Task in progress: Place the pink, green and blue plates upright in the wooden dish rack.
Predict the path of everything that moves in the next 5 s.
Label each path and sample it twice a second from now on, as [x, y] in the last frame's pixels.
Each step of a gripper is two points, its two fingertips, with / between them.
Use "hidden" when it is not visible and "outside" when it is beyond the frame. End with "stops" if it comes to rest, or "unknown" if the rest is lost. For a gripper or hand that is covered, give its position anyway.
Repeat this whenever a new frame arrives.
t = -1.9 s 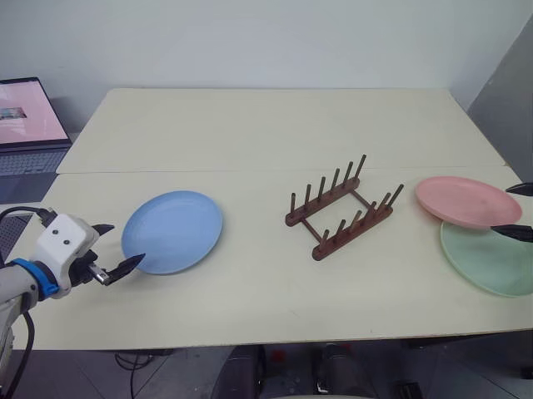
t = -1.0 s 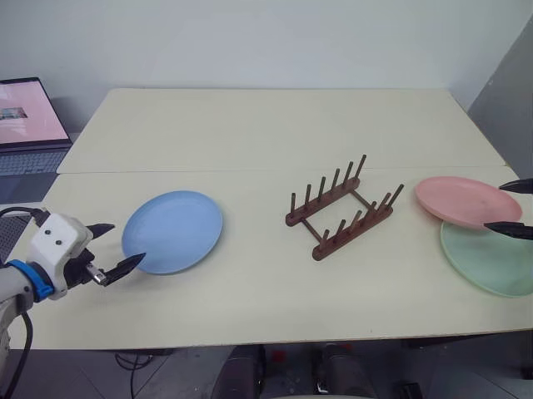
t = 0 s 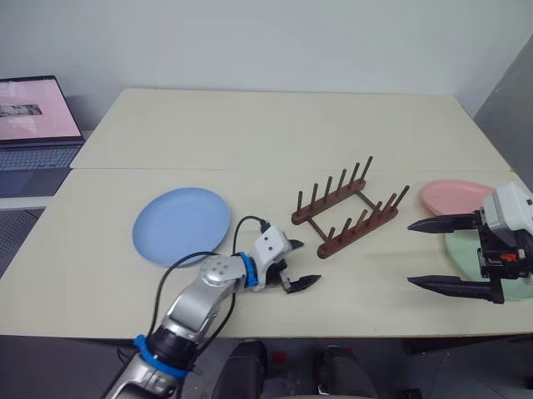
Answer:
wooden dish rack: [348, 210] [354, 208] [359, 213] [356, 225] [379, 231] [378, 230] [378, 230] [376, 227] [375, 214] [373, 206] [375, 206]
left gripper: [305, 244]/[321, 276] [331, 241]/[350, 268] [331, 244]/[336, 255] [316, 247]/[319, 260] [332, 247]/[332, 264] [308, 240]/[309, 267] [318, 269]/[318, 282] [338, 265]/[340, 268] [342, 245]/[343, 248] [340, 235]/[340, 238] [304, 218]/[307, 238]
right gripper: [407, 228]/[407, 279] [409, 227]/[406, 274] [414, 230]/[409, 275] [432, 240]/[425, 285] [437, 246]/[429, 291] [442, 243]/[432, 285] [436, 259]/[431, 276] [421, 264]/[419, 268] [411, 244]/[410, 247] [405, 235]/[404, 237] [413, 222]/[408, 241]

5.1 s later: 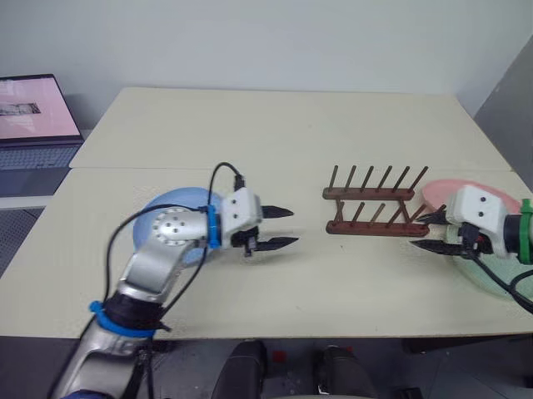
pink plate: [475, 205] [473, 204] [472, 203] [475, 201] [488, 108] [451, 133] [446, 156] [439, 182] stops
left gripper: [295, 214]/[299, 239] [303, 205]/[307, 247] [332, 200]/[334, 254] [345, 195]/[345, 251] [331, 172]/[336, 225] [337, 162]/[343, 219] [347, 169]/[353, 224] [350, 170]/[355, 225] [355, 209]/[347, 267] [363, 221]/[353, 280] [368, 224]/[358, 284]
right gripper: [415, 219]/[409, 242] [444, 212]/[437, 238] [461, 216]/[456, 233] [467, 216]/[465, 220] [491, 133]/[481, 140] [456, 145]/[451, 147] [455, 158]/[451, 160] [462, 155]/[454, 155] [520, 214]/[488, 242] [501, 245]/[480, 268] [484, 254]/[471, 268]

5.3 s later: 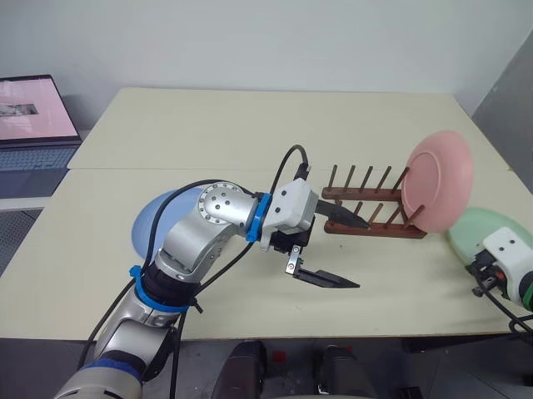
green plate: [499, 252] [524, 108] [456, 77] [402, 134] [402, 155] [399, 173] [394, 179] stops
blue plate: [182, 227] [179, 229] [178, 229] [179, 228] [179, 228] [179, 228] [176, 230] [178, 229] [180, 227] [185, 225] [208, 189]
left gripper: [371, 226]/[361, 286] [345, 195]/[343, 252] [323, 181]/[324, 235] [322, 184]/[324, 237] [328, 185]/[329, 239] [330, 183]/[333, 236] [256, 172]/[277, 208] [125, 199]/[163, 199] [148, 252]/[157, 235] [162, 244]/[166, 237] [173, 202]/[174, 195]
right gripper: [473, 259]/[466, 268] [504, 114]/[499, 118] [452, 78]/[446, 81] [411, 131]/[406, 133] [411, 140]/[406, 141] [446, 123]/[422, 137] [416, 128]/[396, 171] [342, 152]/[344, 208] [331, 165]/[339, 220] [326, 174]/[339, 231] [318, 166]/[329, 223]

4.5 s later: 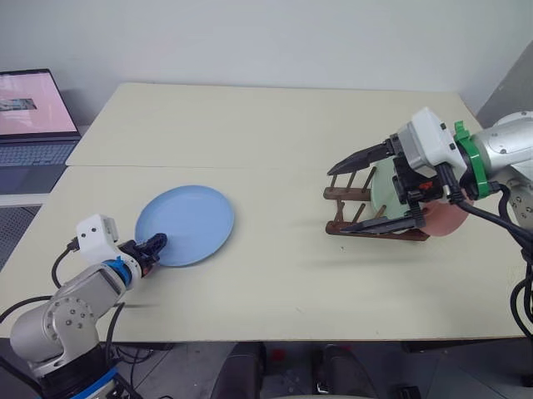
wooden dish rack: [376, 206] [376, 206] [376, 206] [376, 206] [375, 206] [372, 206] [370, 205] [364, 204] stops
pink plate: [439, 183] [439, 183] [439, 183] [439, 183] [438, 183] [435, 182] [432, 180] [428, 178] [427, 178] stops
green plate: [397, 180] [397, 180] [397, 180] [397, 180] [397, 180] [394, 179] [391, 179] [386, 177] stops
blue plate: [185, 225] [208, 189] [235, 141] [251, 124] [258, 115] [279, 75] [300, 35] [341, 105] [346, 142] [348, 127] [349, 140]
left gripper: [162, 244]/[166, 237] [173, 202]/[174, 195] [192, 151]/[192, 145] [207, 133]/[207, 127] [209, 132]/[210, 127] [207, 128]/[217, 141] [205, 124]/[224, 154] [260, 163]/[269, 197] [273, 169]/[280, 203] [275, 166]/[283, 202] [278, 169]/[284, 204]
right gripper: [326, 174]/[339, 231] [318, 166]/[329, 223] [296, 155]/[302, 208] [280, 153]/[283, 178] [272, 151]/[275, 154] [286, 105]/[285, 108] [301, 58]/[295, 62] [338, 112]/[333, 114] [345, 145]/[340, 147] [346, 128]/[341, 129] [350, 139]/[345, 140]

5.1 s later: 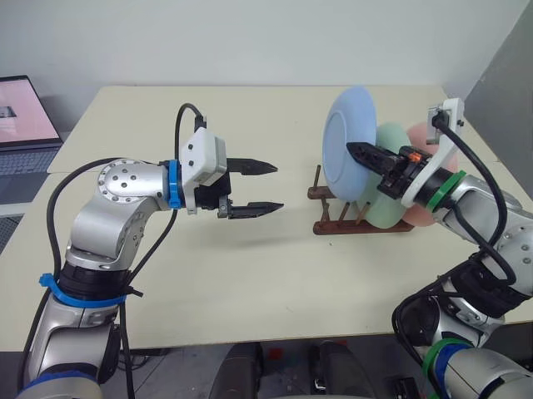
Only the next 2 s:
blue plate: [349, 145] [345, 132] [343, 161] [339, 178] [339, 178]
left gripper: [278, 170]/[285, 204] [282, 172]/[288, 208] [283, 172]/[288, 207] [272, 170]/[279, 206] [227, 170]/[242, 211]
right gripper: [351, 143]/[346, 145] [344, 127]/[339, 129] [349, 152]/[340, 154] [376, 148]/[349, 162] [424, 130]/[396, 173]

